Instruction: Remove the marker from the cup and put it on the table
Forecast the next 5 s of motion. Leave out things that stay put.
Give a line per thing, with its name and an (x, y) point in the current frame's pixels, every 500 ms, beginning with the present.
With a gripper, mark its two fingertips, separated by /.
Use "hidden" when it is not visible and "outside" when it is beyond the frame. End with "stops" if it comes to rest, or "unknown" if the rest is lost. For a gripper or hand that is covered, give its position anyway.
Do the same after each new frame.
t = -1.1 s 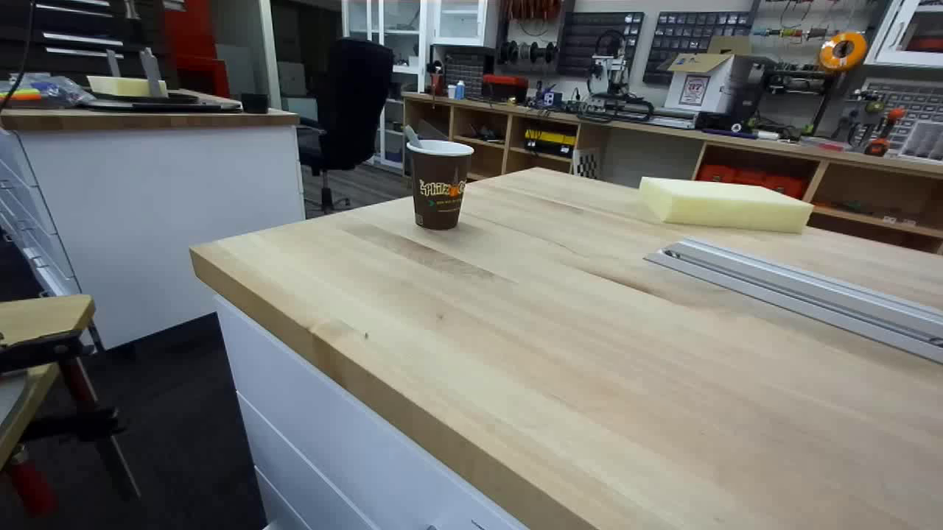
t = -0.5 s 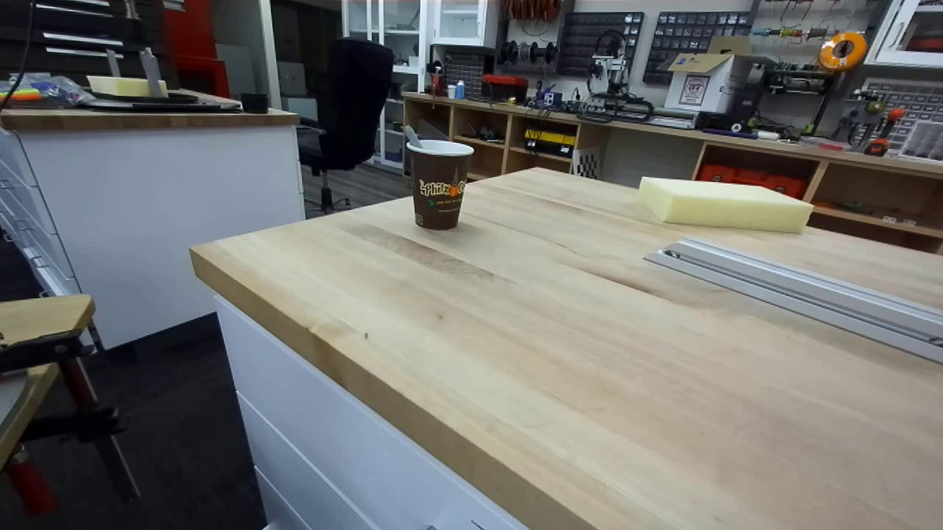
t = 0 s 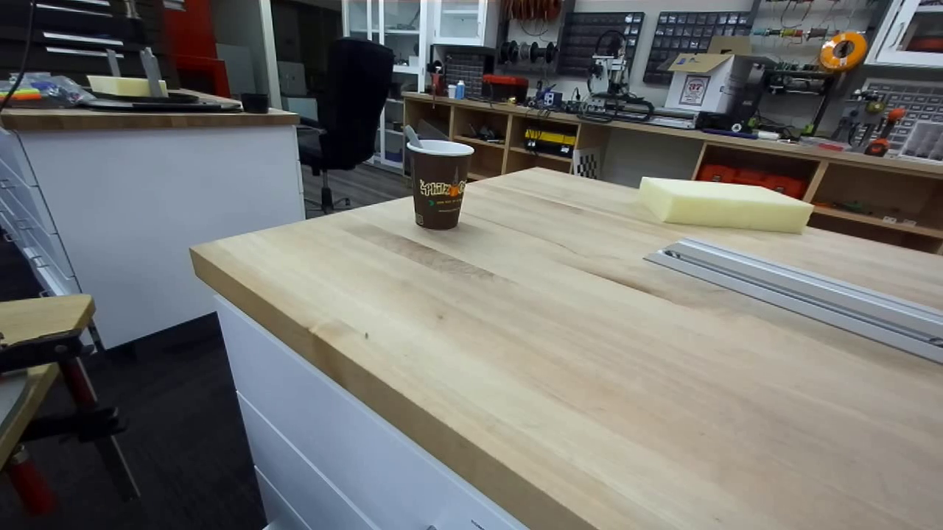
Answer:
gray marker with black cap: (429, 175) (429, 175) (429, 175) (429, 175) (429, 175) (429, 175) (428, 175) (425, 170) (420, 160) (422, 159) (427, 148)
brown paper cup: (439, 184) (439, 184) (439, 184) (439, 184) (439, 184) (439, 184) (439, 184) (434, 180) (423, 163) (426, 164) (431, 167)
black robot gripper: outside (337, 44)/(407, 57) (342, 60)/(411, 71) (348, 84)/(416, 92) (354, 107)/(422, 114) (361, 116)/(424, 120) (377, 128)/(419, 132) (394, 139)/(412, 141) (400, 140)/(411, 143) (402, 136)/(414, 139) (409, 120)/(421, 122)

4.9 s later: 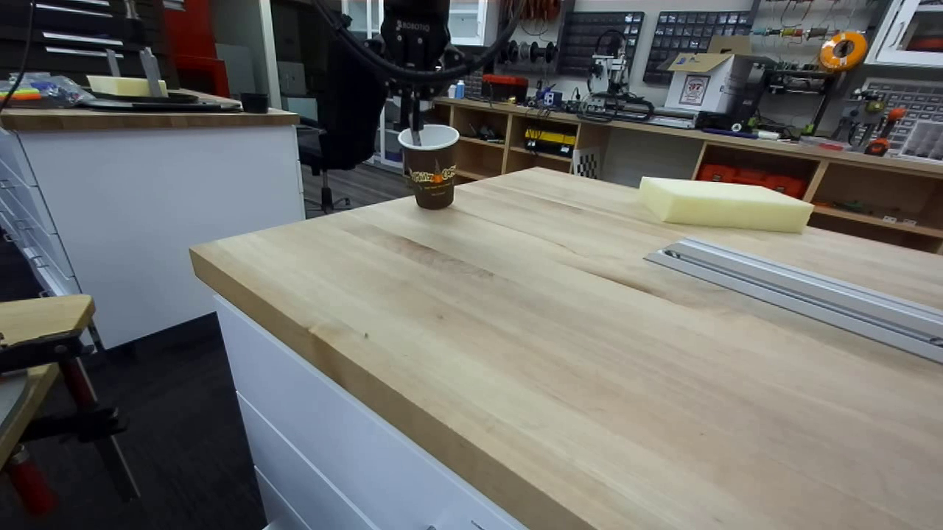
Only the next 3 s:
gray marker with black cap: (424, 155) (433, 128) (456, 92) (538, 64) (604, 102) (576, 224) (473, 293)
black robot gripper: (405, 128)/(417, 131) (419, 97)/(431, 99) (443, 60)/(455, 62) (523, 34)/(535, 34) (579, 52)/(597, 52) (588, 83)/(622, 79) (571, 76)/(646, 72)

